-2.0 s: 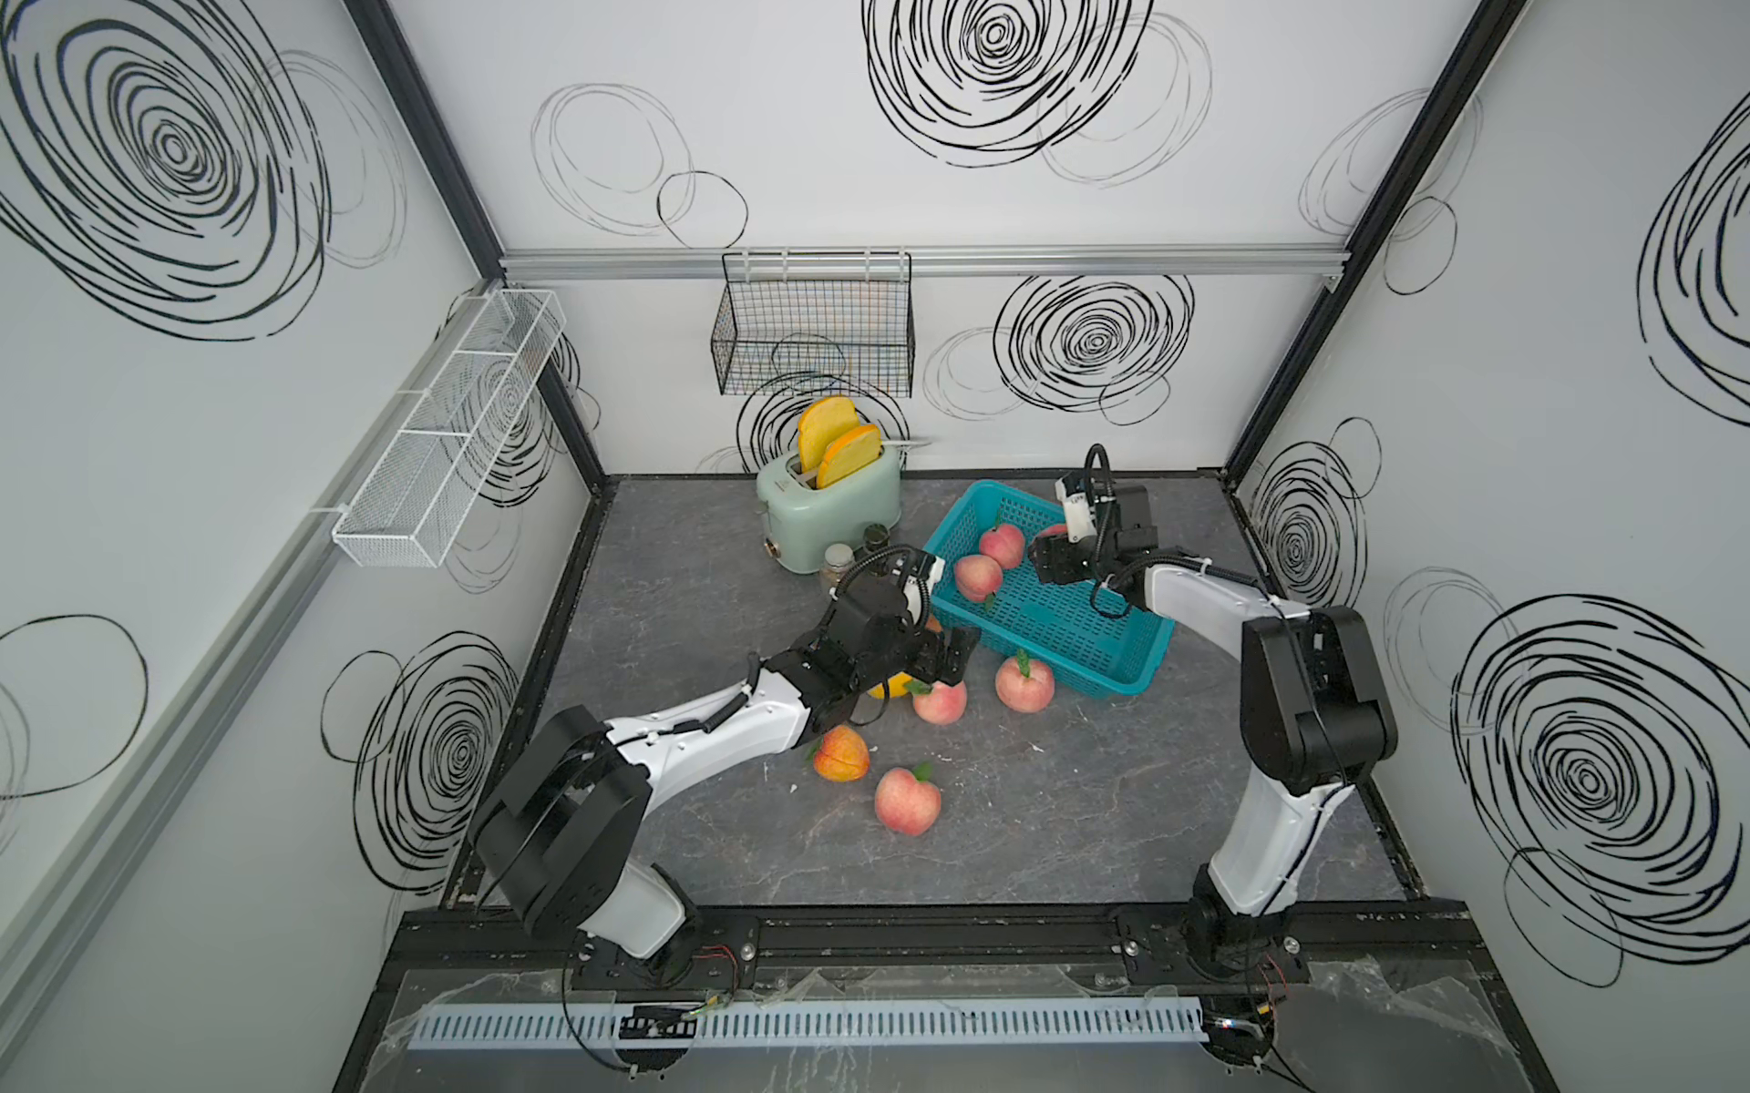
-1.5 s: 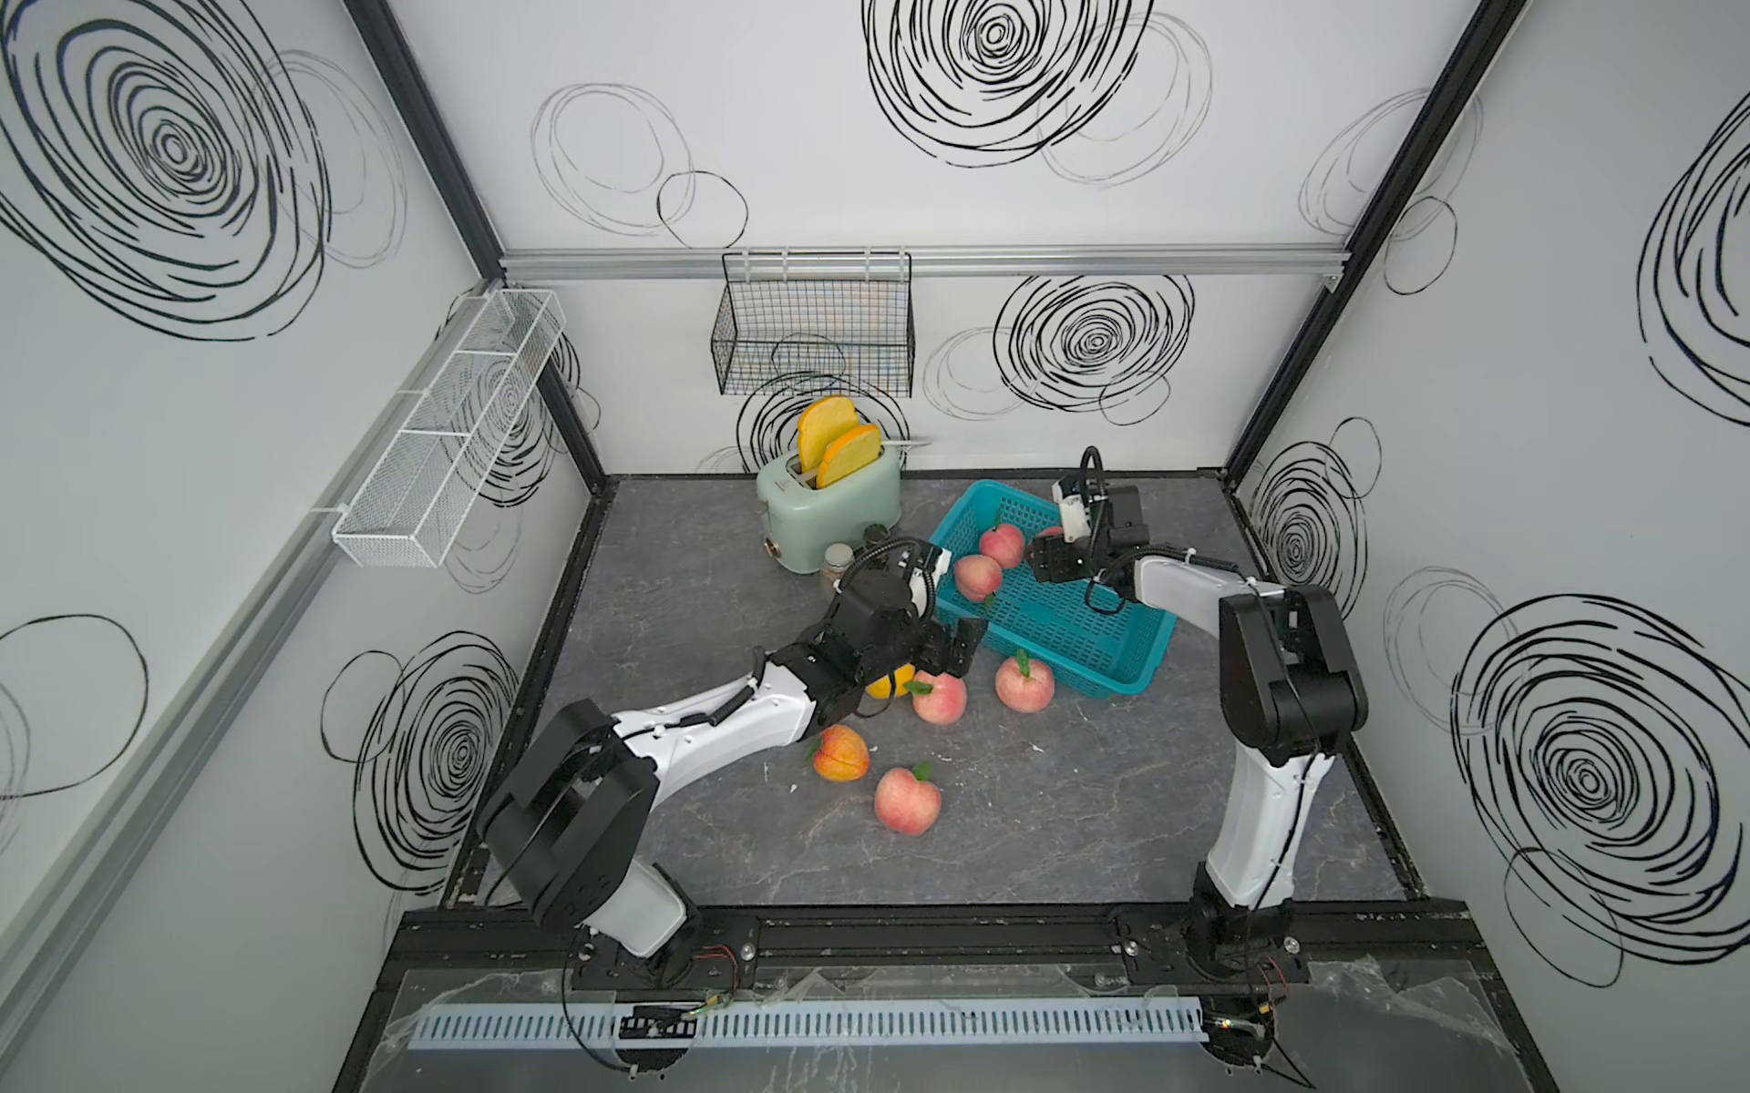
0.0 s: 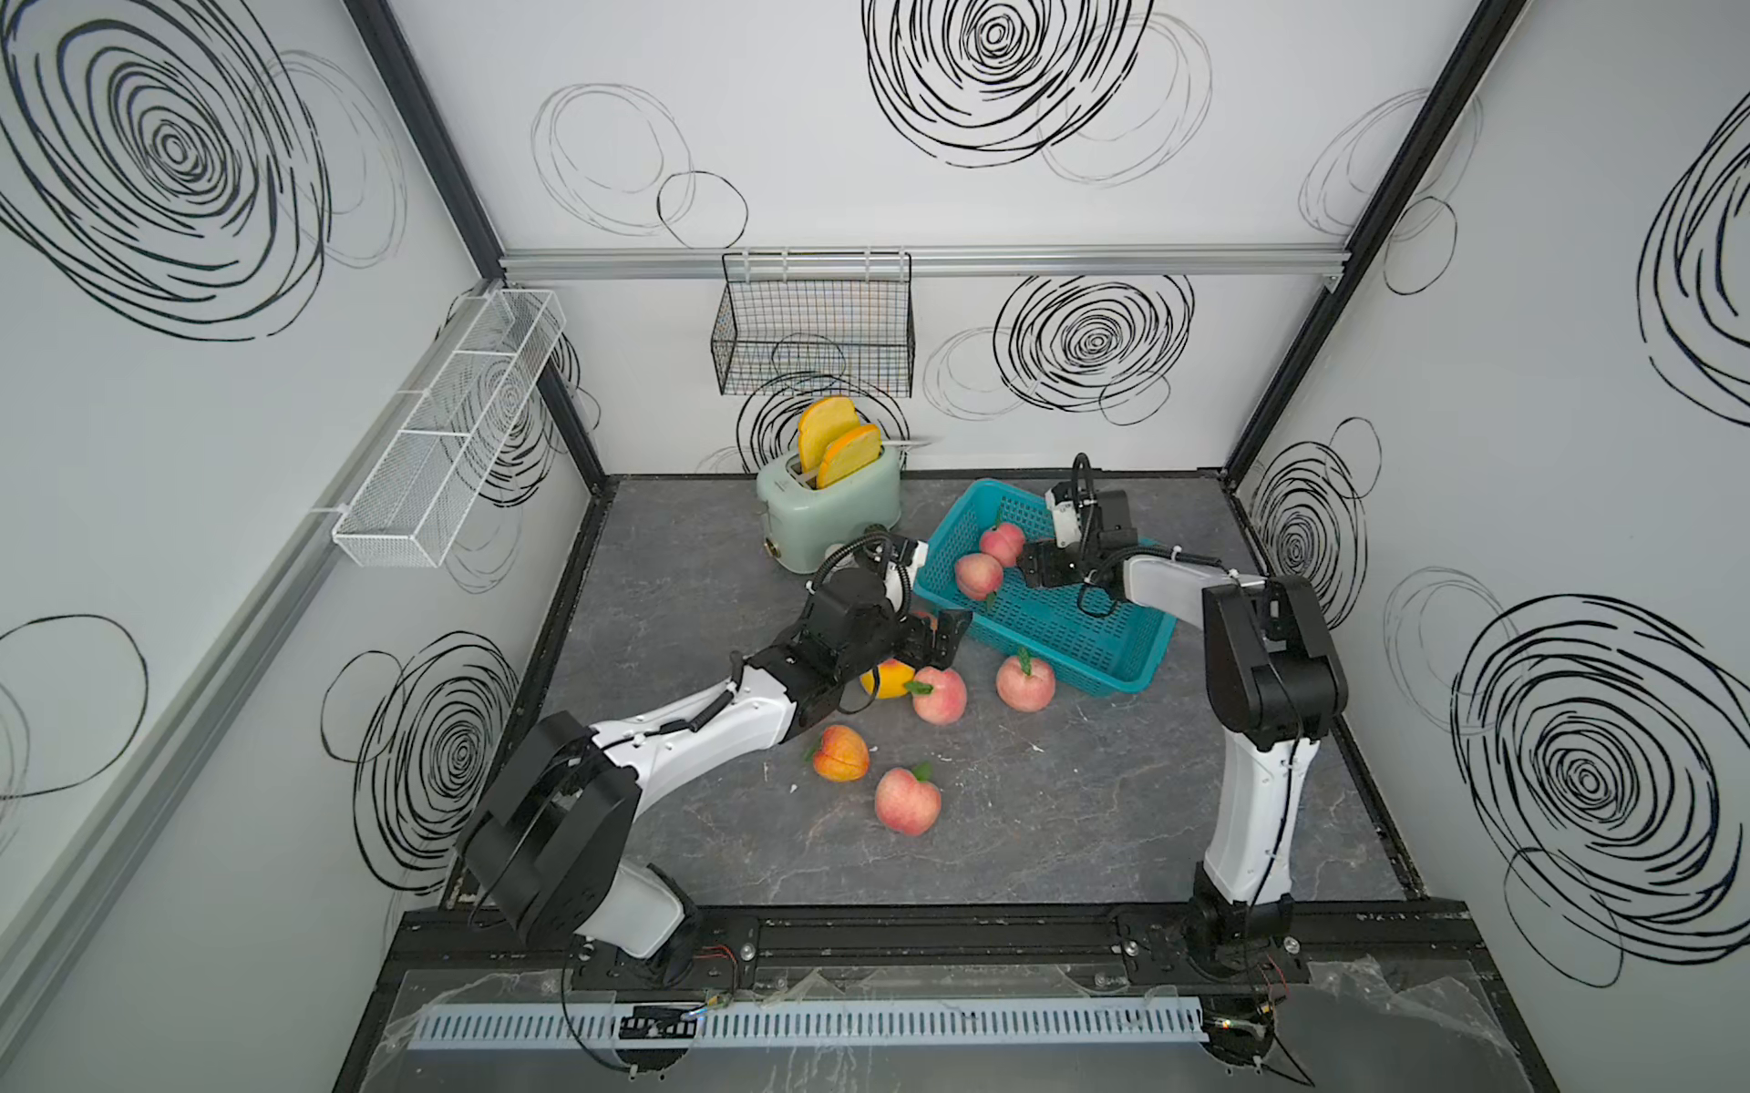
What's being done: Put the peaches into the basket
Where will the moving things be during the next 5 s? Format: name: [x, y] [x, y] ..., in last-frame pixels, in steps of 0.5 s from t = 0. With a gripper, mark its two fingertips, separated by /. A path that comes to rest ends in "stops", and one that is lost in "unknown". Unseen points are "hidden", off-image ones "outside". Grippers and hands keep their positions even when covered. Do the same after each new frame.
left gripper: [971, 615]/[943, 661] [958, 631]/[934, 677] [927, 661]/[904, 710] [901, 690]/[881, 743] [885, 715]/[868, 769] [874, 720]/[860, 775] [868, 720]/[856, 775] [868, 725]/[858, 779] [871, 731]/[864, 783] stops
right gripper: [1017, 555]/[1034, 585] [1003, 548]/[1023, 587] [972, 587]/[998, 630] [950, 637]/[981, 682] [938, 682]/[975, 730] [929, 711]/[970, 758] [920, 730]/[967, 777] [916, 739]/[965, 786] stops

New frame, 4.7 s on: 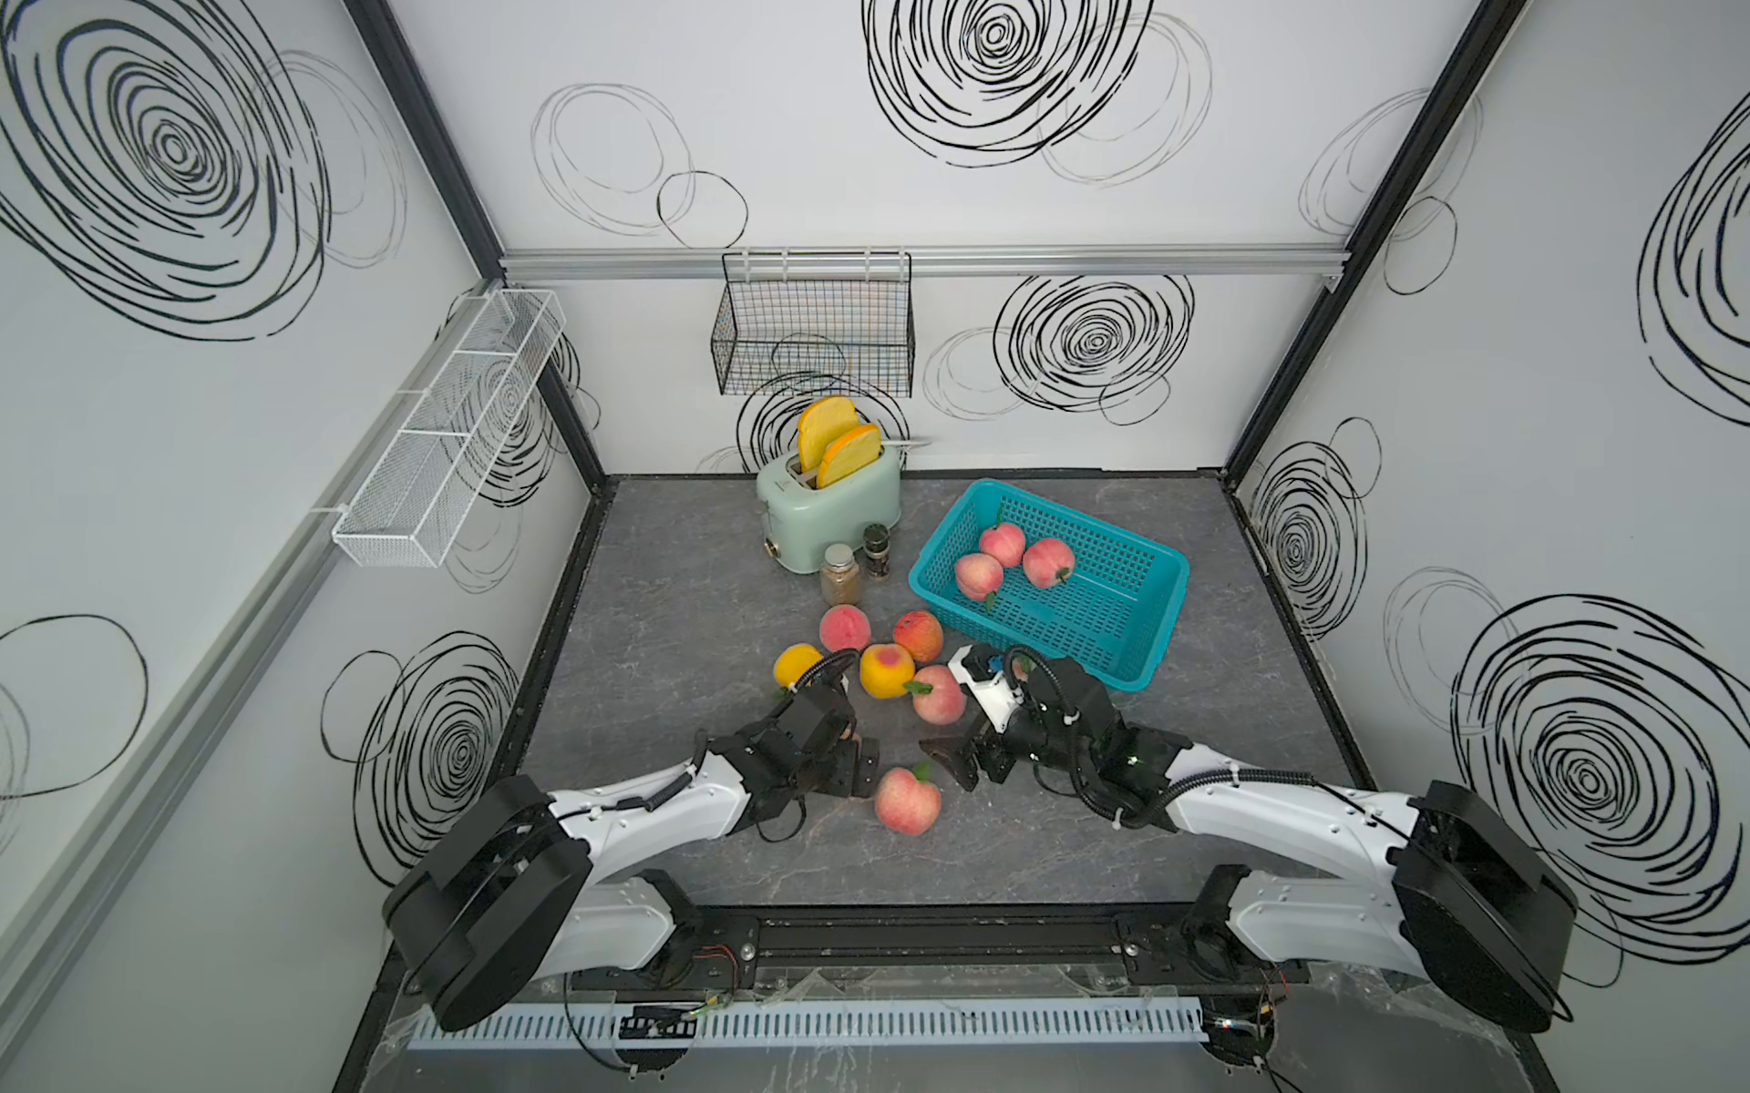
orange peach: [842, 757] [842, 757] [842, 751] [859, 727] [889, 720] [909, 718] [915, 715] [919, 713] [919, 713] [922, 710] [946, 683]
left gripper: [875, 741]/[870, 792] [872, 741]/[867, 792] [872, 738]/[861, 790] [891, 724]/[870, 768] [924, 722]/[900, 753] [939, 725]/[917, 748] [944, 721]/[923, 745] [946, 721]/[924, 743] [945, 718]/[922, 747] [939, 709]/[914, 752] [910, 697]/[881, 736]
right gripper: [919, 743]/[968, 790] [922, 746]/[971, 792] [922, 746]/[971, 792] [924, 754]/[976, 801] [916, 765]/[970, 811] [907, 760]/[963, 807] [902, 750]/[954, 801] [903, 741]/[948, 796] [905, 738]/[946, 792] [907, 734]/[948, 786] [921, 704]/[966, 753]

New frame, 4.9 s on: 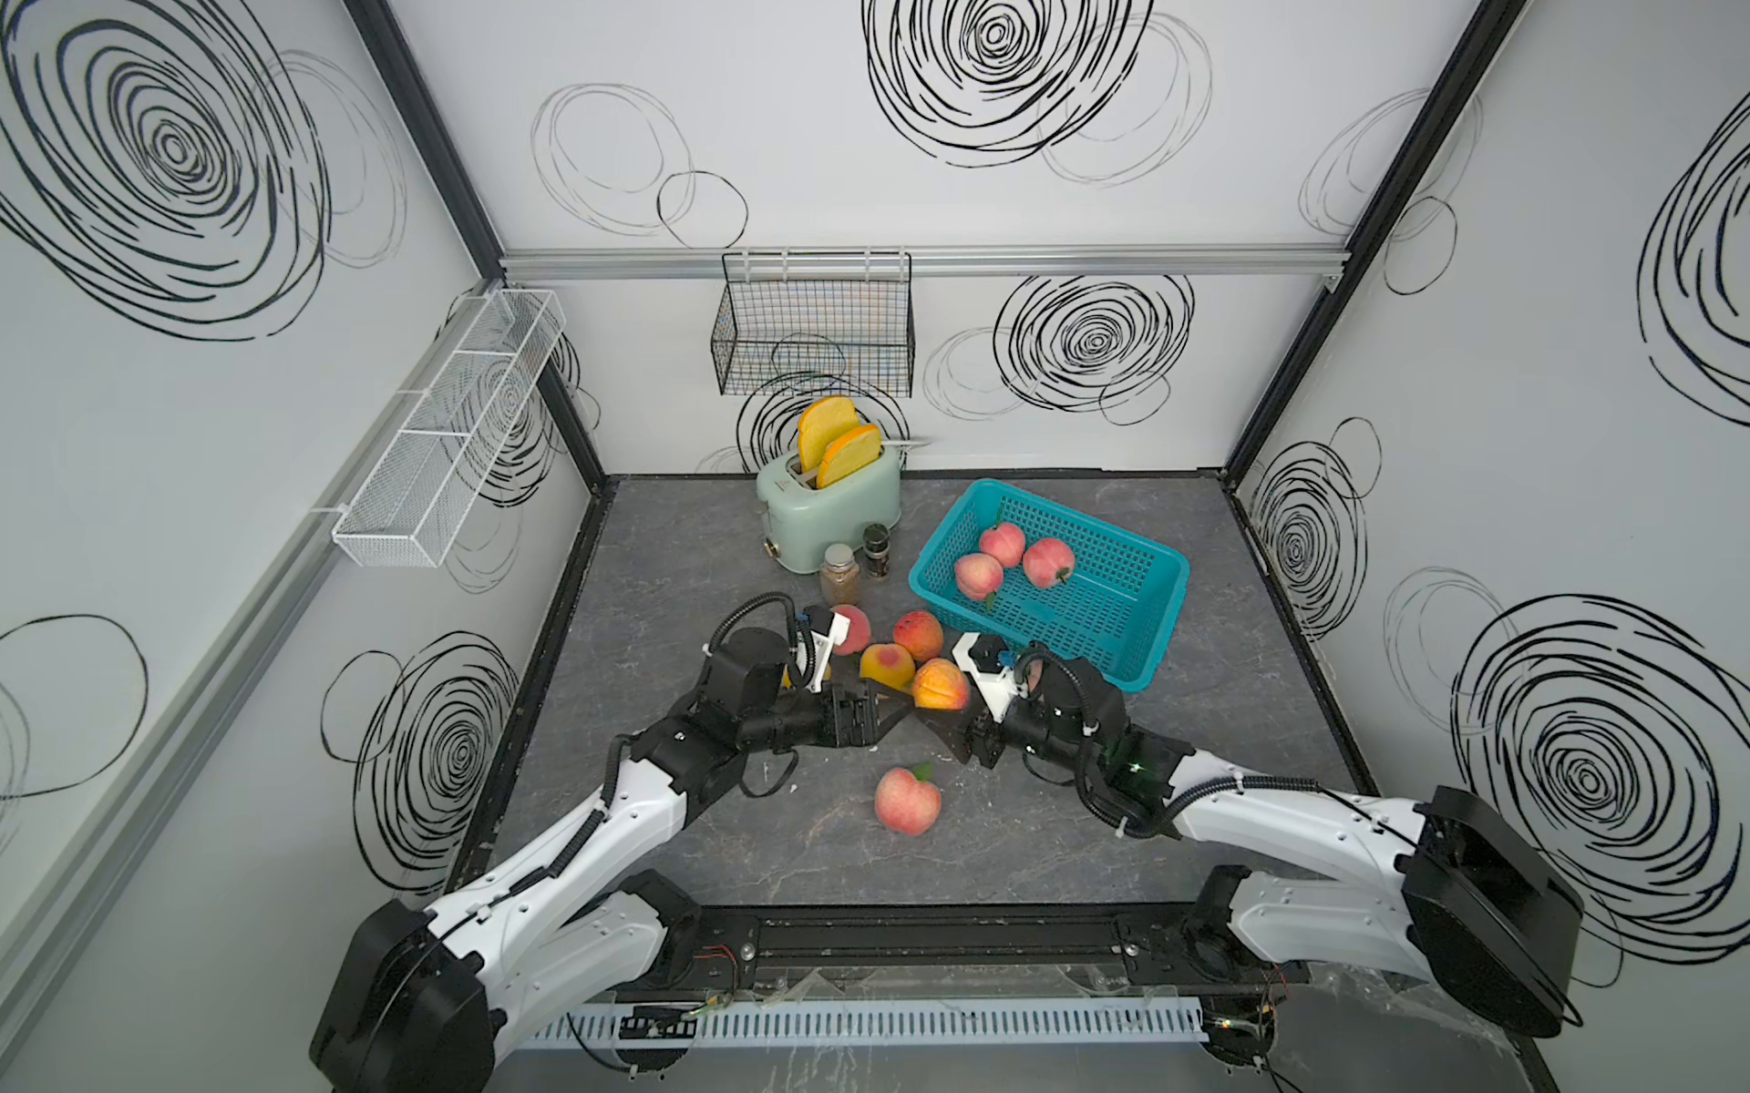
orange peach: [941, 689] [979, 645] [1014, 594] [1046, 564] [1042, 564] [1032, 568] [1028, 572] [1028, 578] [1028, 584] [1026, 600] [1022, 604]
left gripper: [913, 700]/[883, 738] [889, 683]/[864, 724] [896, 669]/[875, 718] [931, 657]/[909, 702] [949, 642]/[925, 688] [959, 634]/[935, 680] [960, 634]/[935, 680] [960, 634]/[935, 680] [960, 632]/[935, 678] [956, 629]/[933, 676] [943, 637]/[921, 684]
right gripper: [916, 710]/[962, 760] [951, 659]/[990, 708] [989, 604]/[1019, 648] [1021, 568]/[1046, 609] [1017, 565]/[1040, 602] [1005, 570]/[1029, 603] [1001, 575]/[1025, 605] stops

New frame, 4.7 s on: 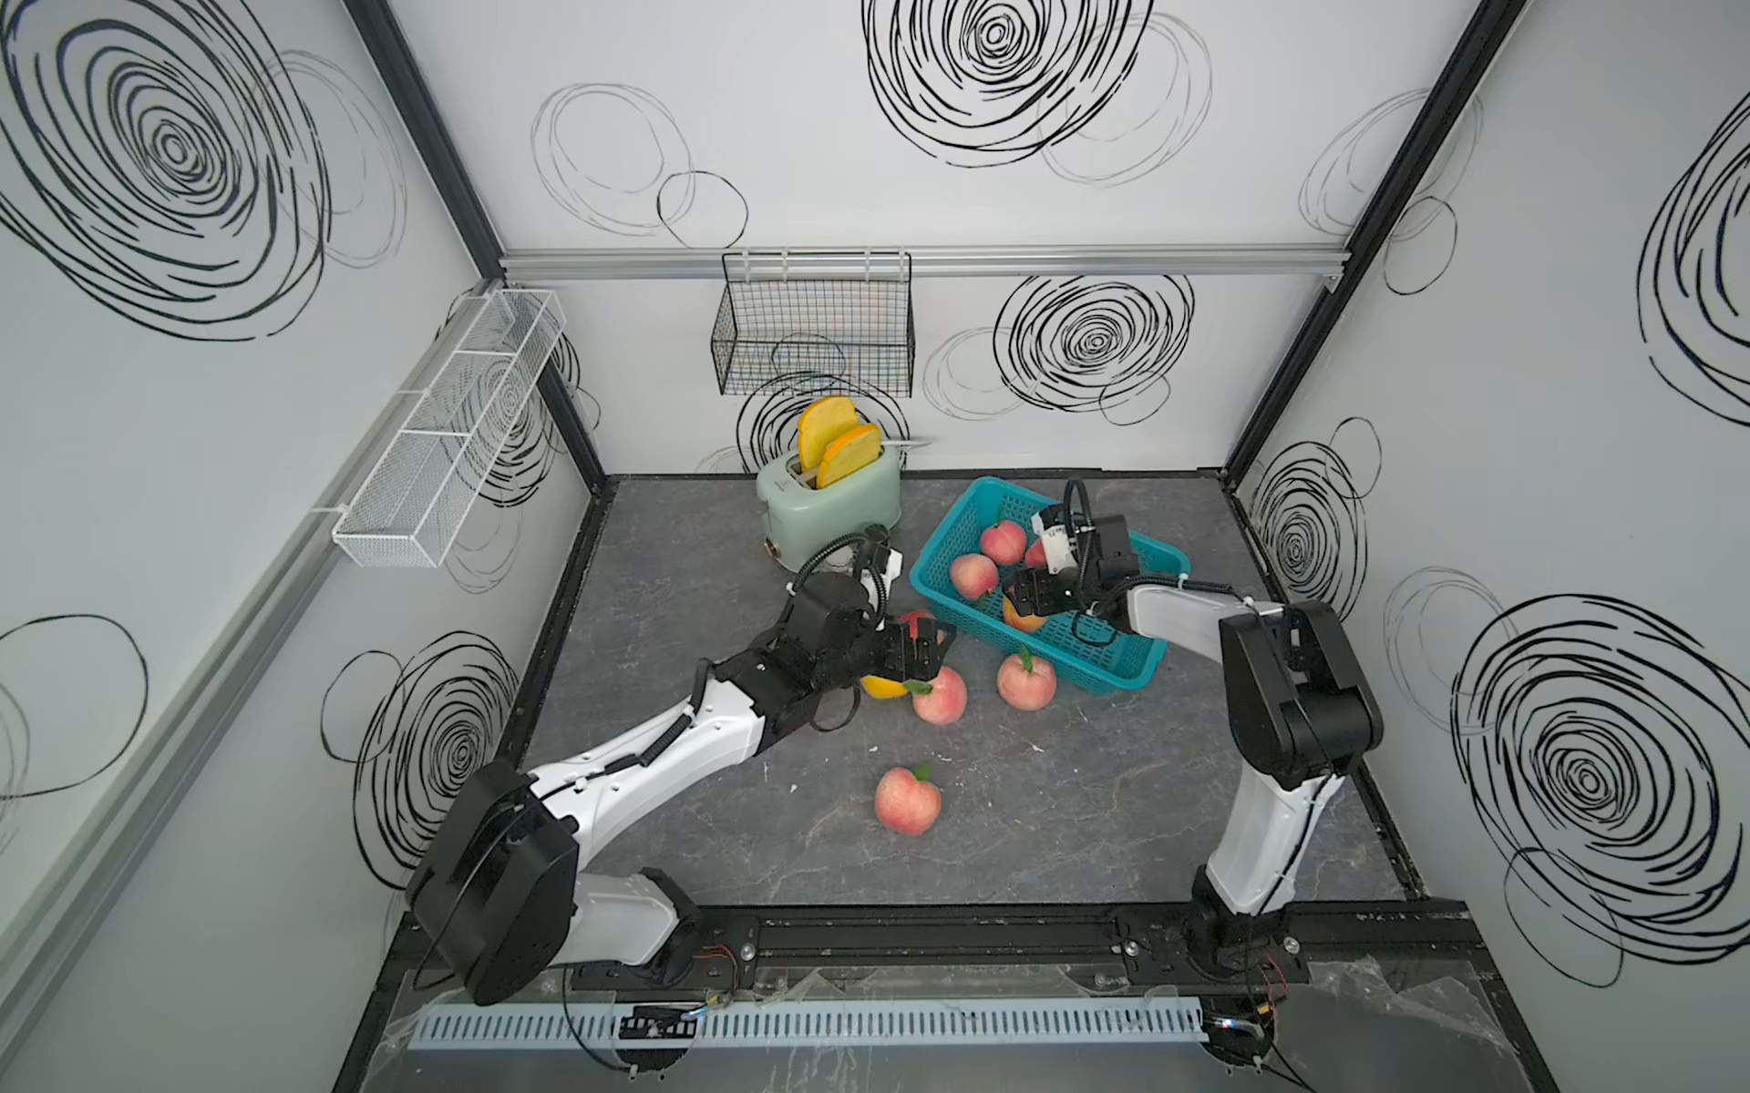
yellow peach: hidden hidden hidden hidden hidden [801, 669] [801, 669] [801, 669] [807, 672] [815, 678] [850, 687]
left gripper: [954, 628]/[932, 675] [937, 642]/[915, 688] [918, 654]/[896, 701] [888, 656]/[873, 701] [860, 647]/[851, 690] [843, 638]/[835, 684] [842, 640]/[832, 687] [848, 642]/[834, 689] [848, 648]/[837, 689] [850, 661]/[842, 705] [881, 674]/[870, 717]
right gripper: [1001, 574]/[1020, 615] [994, 572]/[1015, 613] [982, 576]/[1007, 617] [954, 618]/[987, 656] [944, 648]/[986, 687] [941, 648]/[984, 689] [941, 648]/[984, 689] [941, 648]/[984, 689] [943, 648]/[987, 689] [951, 653]/[995, 694] [959, 675]/[1007, 720]

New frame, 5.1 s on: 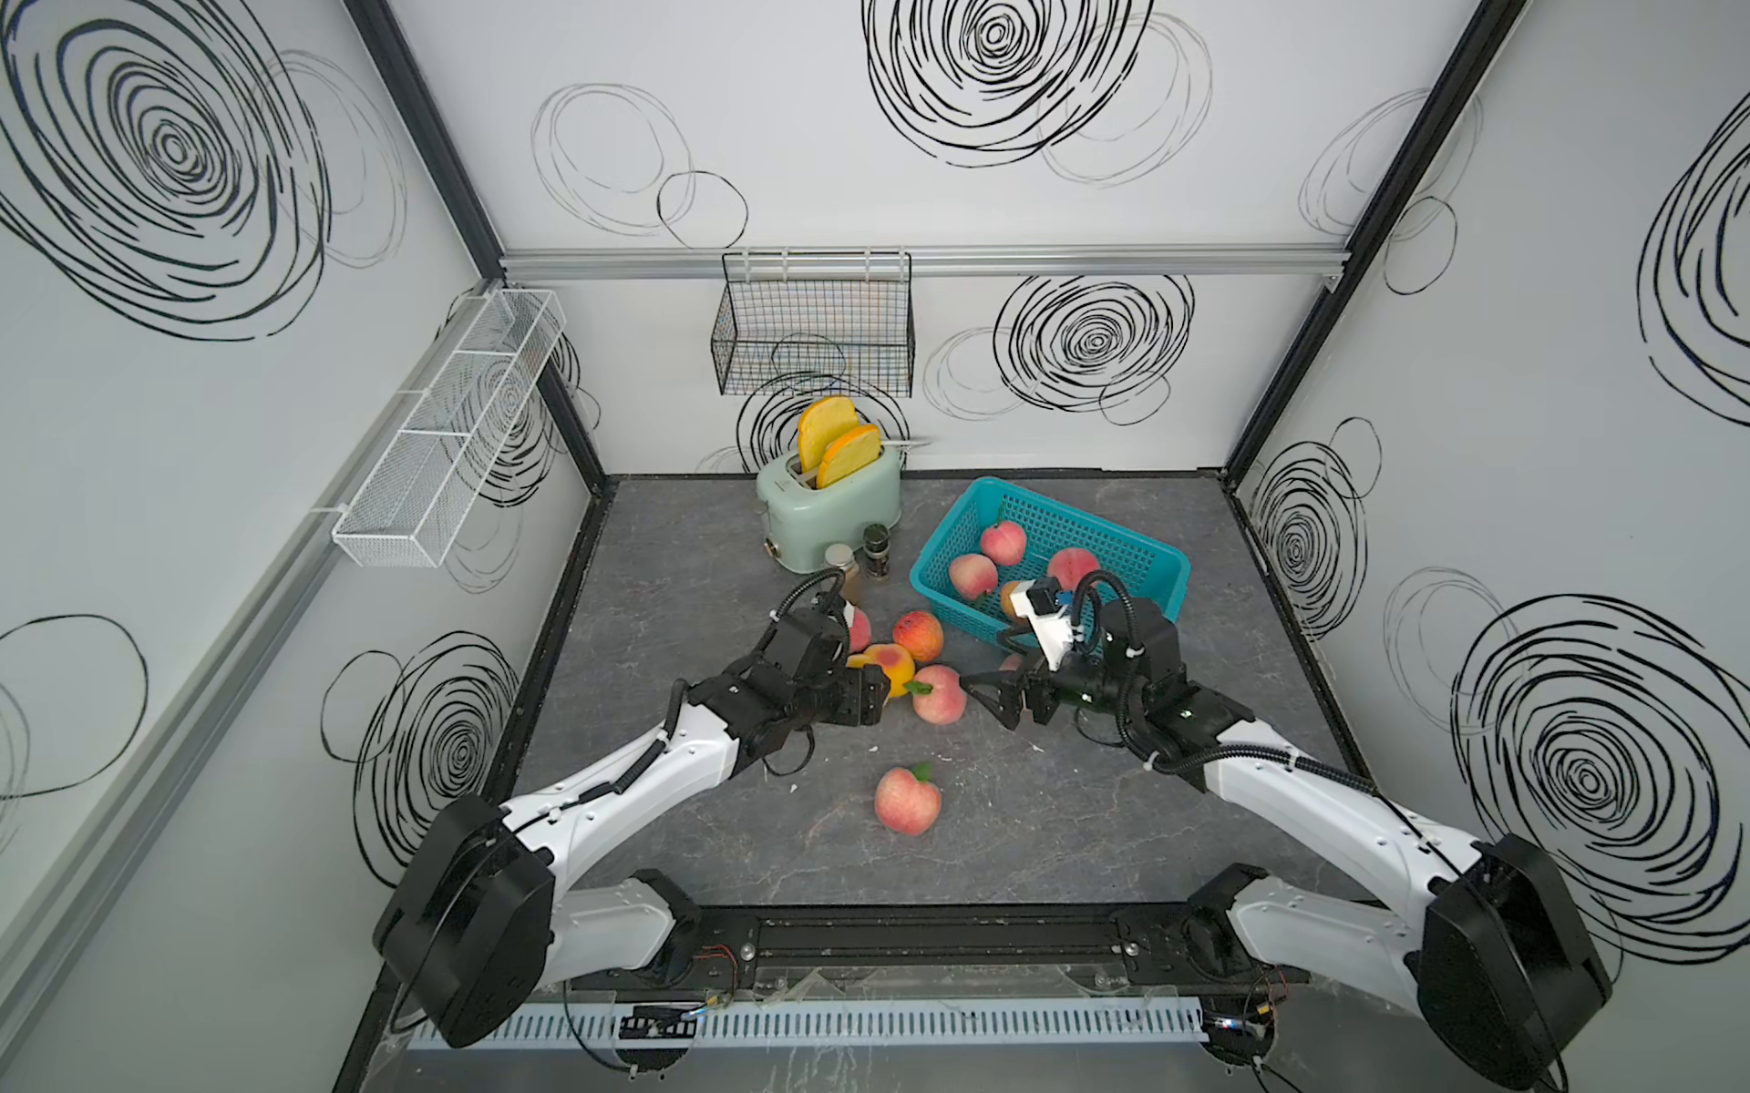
yellow peach: [859, 689] [894, 697] [916, 691] [922, 689] [922, 680] [923, 671] [929, 655] [980, 601] [1024, 547] [1045, 527] [1047, 525]
left gripper: [889, 678]/[875, 719] [930, 686]/[902, 721] [943, 680]/[916, 716] [946, 683]/[919, 716] [941, 676]/[913, 711] [936, 669]/[907, 706] [922, 659]/[891, 696] [891, 630]/[865, 671] [918, 617]/[898, 660] [954, 598]/[932, 642] [957, 596]/[935, 642]
right gripper: [960, 680]/[1009, 727] [941, 719]/[998, 762] [922, 741]/[982, 781] [908, 721]/[965, 765] [906, 713]/[960, 754] [904, 704]/[955, 744] [907, 683]/[957, 723] [954, 614]/[994, 653] [997, 554]/[1027, 590] [1017, 530]/[1042, 566] [1019, 526]/[1042, 561]

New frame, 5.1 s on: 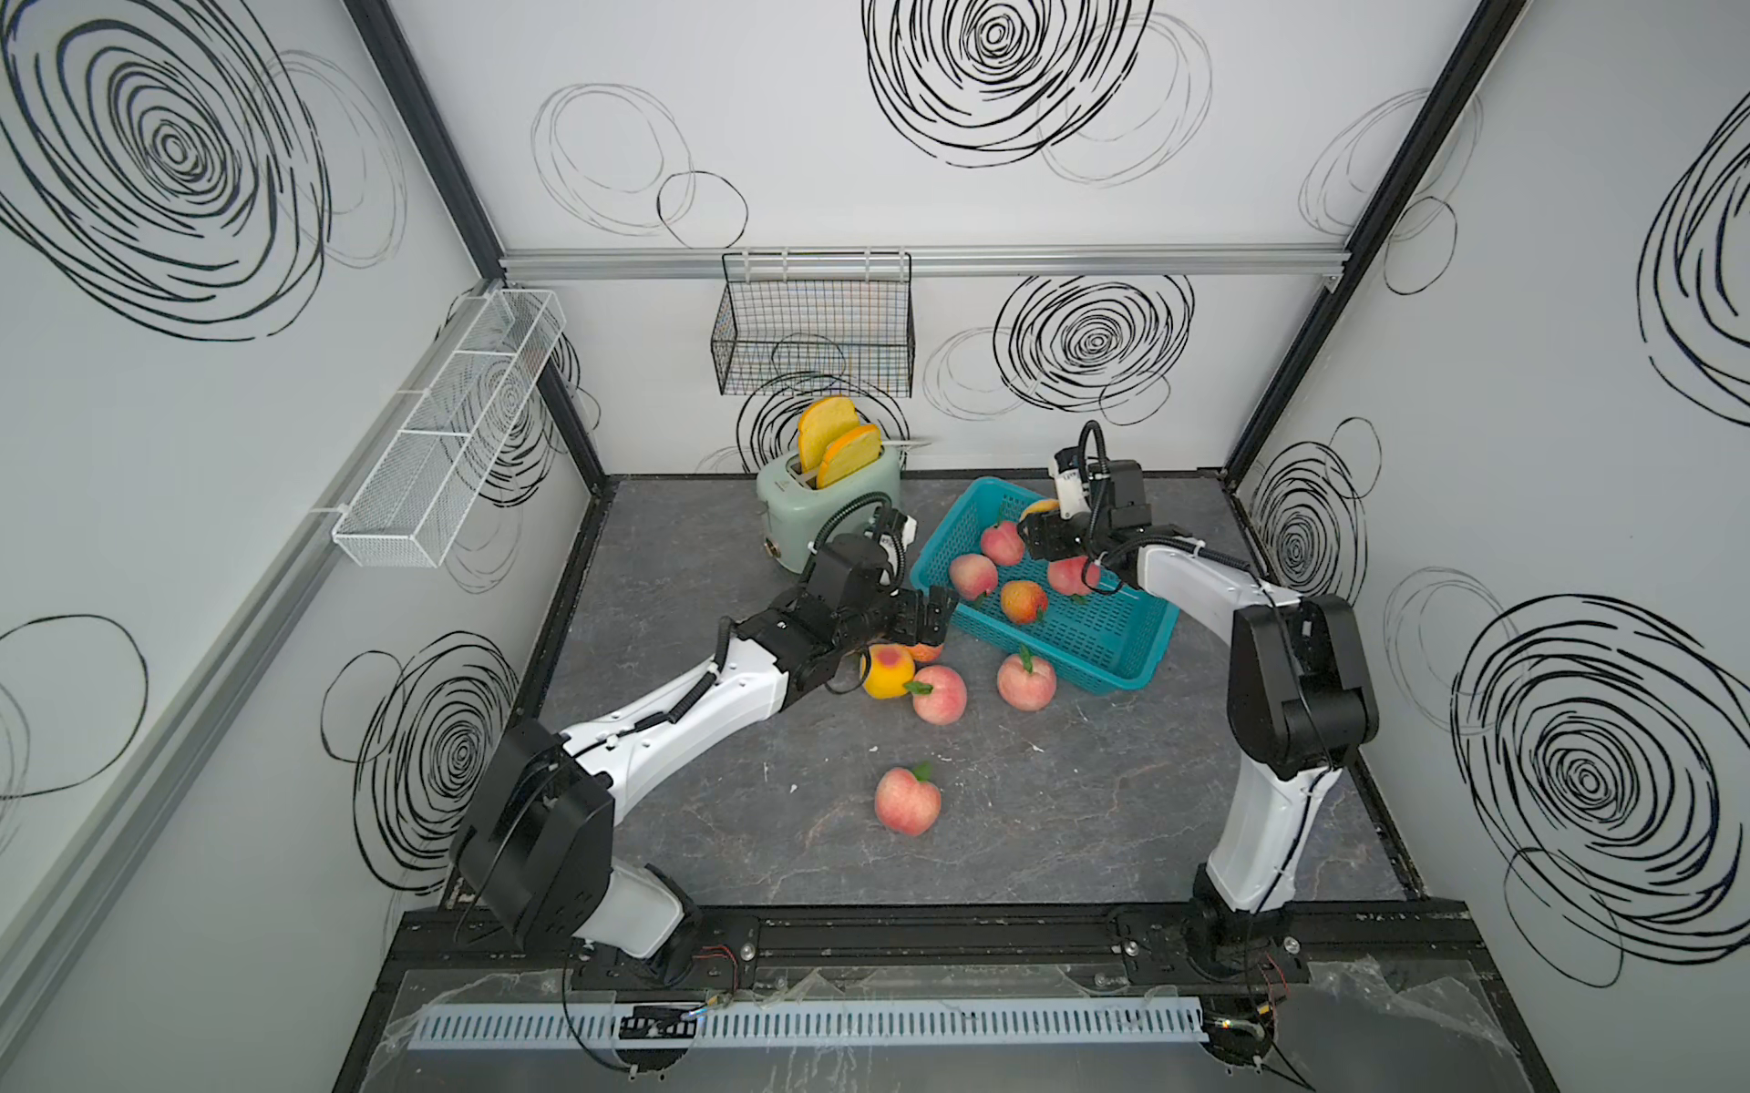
yellow peach: [1047, 525] [1045, 533] [1042, 541] [1039, 541] [1039, 541] [1039, 541] [1031, 560] stops
left gripper: [957, 596]/[935, 642] [960, 596]/[938, 642] [960, 596]/[938, 642] [960, 593]/[938, 642] [960, 593]/[938, 642] [957, 593]/[935, 639] [957, 593]/[935, 639] [949, 598]/[930, 645] [911, 634]/[894, 683] [875, 639]/[864, 691] [872, 631]/[864, 680]
right gripper: [1020, 525]/[1042, 560] [1014, 530]/[1036, 563] [1014, 536]/[1034, 568] [1012, 538]/[1031, 571] [1012, 538]/[1031, 571] [1012, 538]/[1031, 571] [1009, 533]/[1025, 571] [1001, 533]/[1020, 574] [960, 598]/[987, 637] [959, 652]/[992, 695] [951, 669]/[987, 713]

